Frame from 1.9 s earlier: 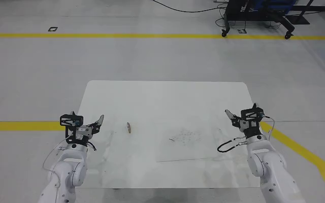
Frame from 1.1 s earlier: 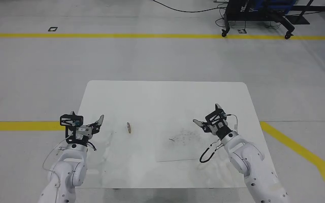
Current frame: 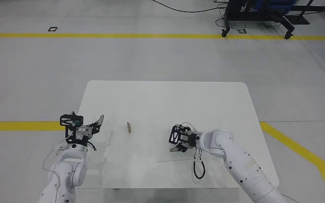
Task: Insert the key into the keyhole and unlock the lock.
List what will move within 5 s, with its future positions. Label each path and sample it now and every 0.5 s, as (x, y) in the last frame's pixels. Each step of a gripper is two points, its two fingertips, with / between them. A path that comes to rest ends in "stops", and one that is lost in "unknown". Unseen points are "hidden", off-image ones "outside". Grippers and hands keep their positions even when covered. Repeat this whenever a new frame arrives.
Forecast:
small silver key: (172, 140) hidden hidden (172, 134) (172, 134) (172, 134) (172, 134) (172, 134) (175, 126) (176, 122) (170, 119)
robot's left gripper: (73, 113)/(106, 116) (73, 113)/(106, 116) (73, 113)/(106, 116) (73, 113)/(106, 116) (103, 105)/(134, 120) (147, 111)/(163, 135) (148, 112)/(163, 135) (115, 99)/(145, 120) (113, 100)/(143, 120) (113, 100)/(143, 120) (131, 107)/(153, 127)
robot's right gripper: (171, 152)/(178, 125) (170, 142)/(172, 132) (169, 137)/(169, 137) (170, 134)/(170, 134) (170, 134)/(170, 134) (170, 134)/(170, 134) (170, 134)/(170, 134) (170, 134)/(170, 134) (172, 125)/(172, 124) (176, 118)/(176, 118) (169, 116)/(169, 116)

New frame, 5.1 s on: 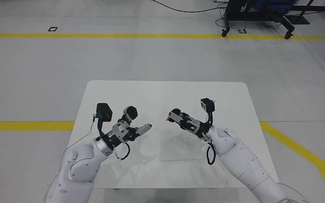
small silver key: (168, 118) (162, 115) (161, 114) (161, 113) (161, 115) (159, 116) stops
robot's left gripper: (135, 108)/(151, 128) (151, 115)/(153, 125) (156, 118)/(157, 120) (152, 114)/(160, 125) (152, 114)/(162, 127) (151, 113)/(159, 123) (150, 112)/(157, 121) (144, 108)/(153, 116) (140, 107)/(140, 110) (151, 115)/(151, 116) (155, 117)/(155, 118)
robot's right gripper: (169, 113)/(169, 113) (163, 109)/(163, 109) (162, 109)/(162, 108) (163, 108)/(163, 108) (161, 110)/(161, 110) (160, 111)/(160, 111) (159, 112)/(159, 112) (160, 111)/(160, 111) (163, 110)/(162, 110) (160, 112)/(160, 112) (159, 113)/(158, 113)

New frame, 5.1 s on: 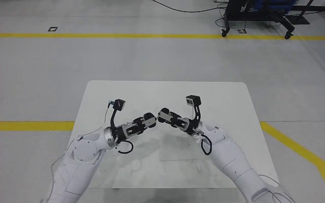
small silver key: (157, 117) (157, 117) (156, 117) (156, 118) (155, 119) (153, 116) (148, 112) (149, 115) (158, 127) stops
robot's left gripper: (156, 118)/(156, 119) (156, 119)/(156, 119) (153, 117)/(153, 117) (153, 117)/(156, 121) (155, 118)/(156, 119) (154, 117)/(154, 117) (141, 108)/(141, 109) (148, 117)/(148, 117) (157, 125)/(157, 125) stops
robot's right gripper: (158, 113)/(158, 113) (158, 114)/(158, 114) (158, 115)/(158, 115) (158, 115)/(158, 115) (156, 116)/(156, 116) (156, 118)/(155, 117) (163, 123)/(154, 116) (166, 124)/(160, 115) (162, 127)/(161, 124) stops

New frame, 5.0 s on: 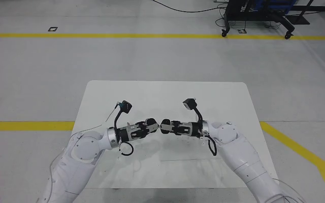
small silver key: (160, 126) (183, 114) (188, 112) (188, 112) (188, 112) (188, 112) (188, 112) (188, 112) (187, 110) (180, 101) (158, 101)
brass padlock: (129, 128) (129, 128) (129, 128) (129, 128) (129, 128) (129, 128) (135, 125) (142, 121) (148, 118) (149, 119) (149, 121)
robot's left gripper: (158, 124)/(159, 126) (151, 121)/(159, 131) (120, 108)/(141, 120) (112, 119)/(139, 130) (120, 122)/(142, 131) (125, 122)/(135, 125) (128, 124)/(129, 125) (141, 114)/(142, 114) (145, 114)/(145, 115) (149, 118)/(149, 118) (148, 119)/(148, 119)
robot's right gripper: (160, 126)/(160, 126) (188, 112)/(188, 112) (189, 111)/(189, 111) (189, 111)/(189, 111) (189, 111)/(189, 111) (189, 111)/(189, 111) (189, 111)/(189, 111) (189, 111)/(189, 111) (189, 111)/(189, 111) (182, 99)/(182, 99) (158, 100)/(157, 100)

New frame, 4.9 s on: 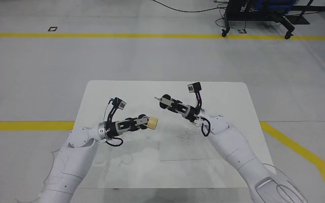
small silver key: (159, 99) (152, 110) (154, 114) (157, 115) (164, 122) (167, 121) (165, 116) (163, 114) (163, 112) stops
brass padlock: (150, 122) (148, 120) (141, 119) (146, 115) (151, 106) (152, 105) (156, 107) stops
robot's left gripper: (149, 119)/(148, 119) (147, 117)/(147, 116) (144, 113)/(144, 113) (149, 109)/(149, 108) (155, 100)/(155, 100) (156, 101)/(156, 101) stops
robot's right gripper: (160, 99)/(160, 99) (154, 109)/(153, 109) (156, 114)/(156, 114) (158, 112)/(158, 112) (167, 123)/(167, 123) (168, 119)/(168, 119) (165, 116)/(165, 116) (164, 114)/(164, 114) (164, 112)/(164, 112) (162, 113)/(162, 113) (161, 113)/(161, 113)

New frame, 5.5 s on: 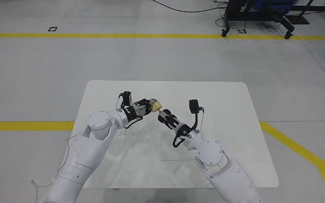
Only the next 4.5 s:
robot's left gripper: (158, 101)/(158, 101) (159, 101)/(159, 101) (158, 101)/(158, 101) (159, 104)/(159, 104) (163, 105)/(163, 105) (163, 104)/(163, 104) (161, 99)/(161, 99) stops
robot's right gripper: (160, 112)/(160, 112) (161, 109)/(161, 109) (158, 105)/(166, 112) (172, 102)/(179, 108) (159, 110)/(160, 110) (162, 106)/(162, 106) (161, 111)/(161, 112) (160, 112)/(159, 117) (161, 113)/(158, 118) (161, 110)/(159, 114)

